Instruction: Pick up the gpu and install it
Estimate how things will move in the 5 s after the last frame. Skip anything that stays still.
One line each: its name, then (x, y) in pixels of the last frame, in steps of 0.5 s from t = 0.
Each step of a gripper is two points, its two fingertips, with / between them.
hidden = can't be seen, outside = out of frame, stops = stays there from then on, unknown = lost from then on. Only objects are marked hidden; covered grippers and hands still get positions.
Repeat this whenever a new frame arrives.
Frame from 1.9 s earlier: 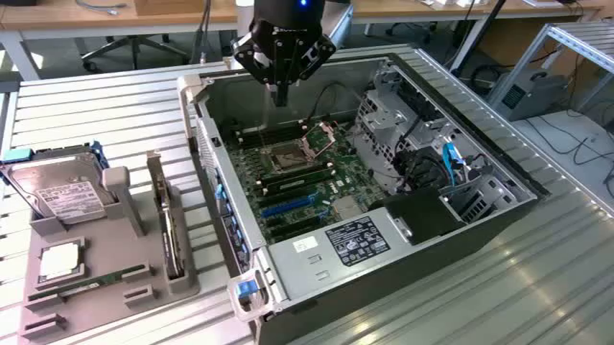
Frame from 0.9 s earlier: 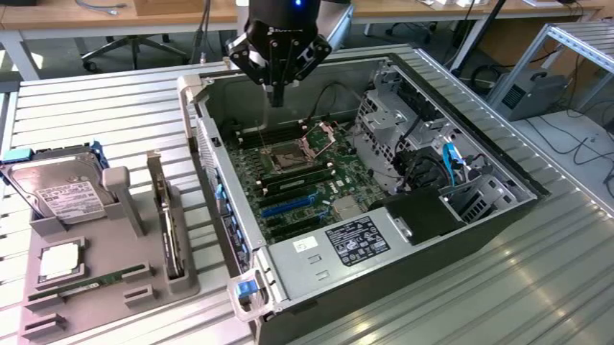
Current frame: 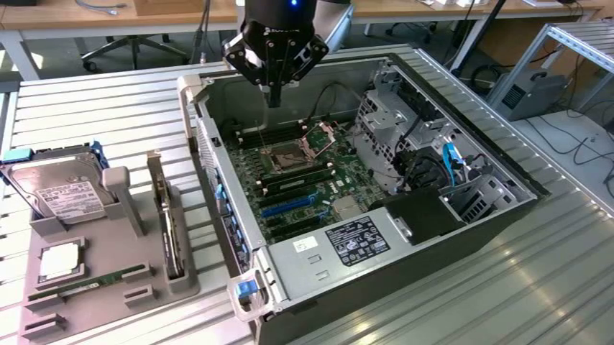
gripper: (273, 103)/(272, 103) (271, 103)/(271, 104) (269, 104)/(269, 104) (267, 104)/(267, 104) (266, 104)/(266, 104) (265, 104)/(265, 104) (264, 105)/(263, 105) (262, 105)/(262, 105) stops

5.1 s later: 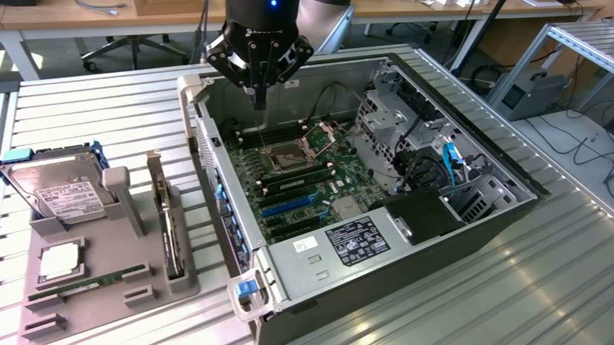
gripper: (258, 106)/(258, 106) (256, 106)/(256, 106) (255, 106)/(254, 106) (253, 106)/(253, 106) (252, 107)/(251, 107) (250, 107)/(249, 107) (248, 107)/(248, 107) (246, 108)/(246, 108) (244, 108)/(244, 108) stops

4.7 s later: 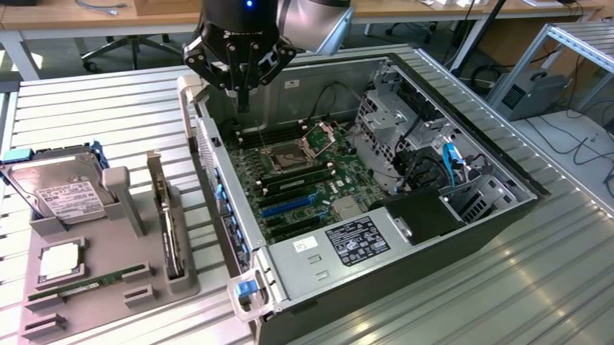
gripper: (242, 108)/(242, 108) (241, 109)/(240, 109) (239, 109)/(239, 109) (237, 109)/(236, 109) (235, 110)/(234, 110) (233, 110)/(233, 110) (232, 110)/(231, 110) (230, 110)/(229, 111) stops

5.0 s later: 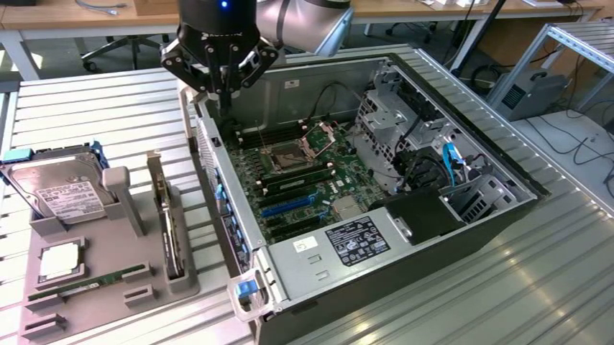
gripper: (226, 111)/(225, 111) (224, 112)/(223, 112) (222, 112)/(221, 112) (220, 112)/(219, 112) (218, 113)/(217, 113) (216, 113)/(215, 113) (213, 113)/(213, 113) (211, 114)/(211, 114) stops

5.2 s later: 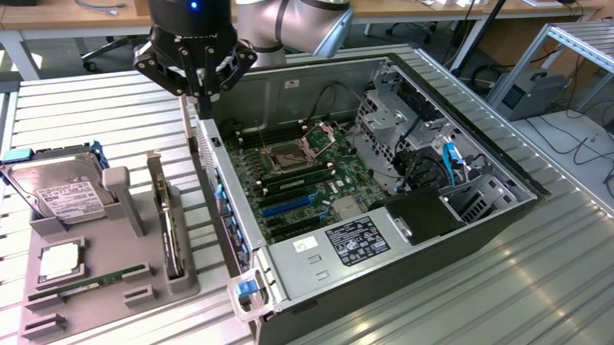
gripper: (206, 115)/(205, 115) (204, 115)/(204, 115) (202, 115)/(202, 115) (200, 116)/(199, 116) (197, 116)/(197, 116) (195, 117)/(195, 117) (193, 117)/(193, 117) (191, 117)/(190, 117) (189, 118)/(188, 118) (185, 118)/(185, 118) (184, 119)/(183, 119)

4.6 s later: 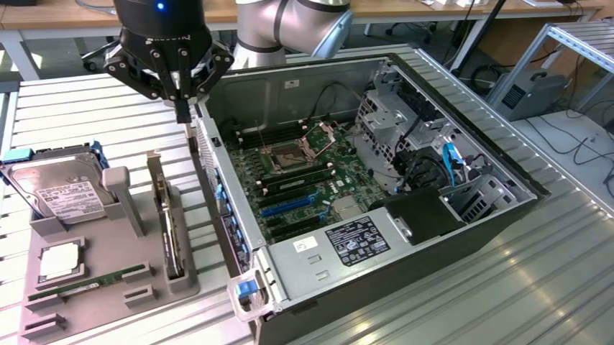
gripper: (185, 118)/(185, 118) (183, 119)/(183, 119) (181, 119)/(181, 119) (180, 119)/(179, 119) (177, 120)/(177, 120) (176, 120)/(175, 120) (174, 120)/(174, 120) (173, 121)/(172, 121) stops

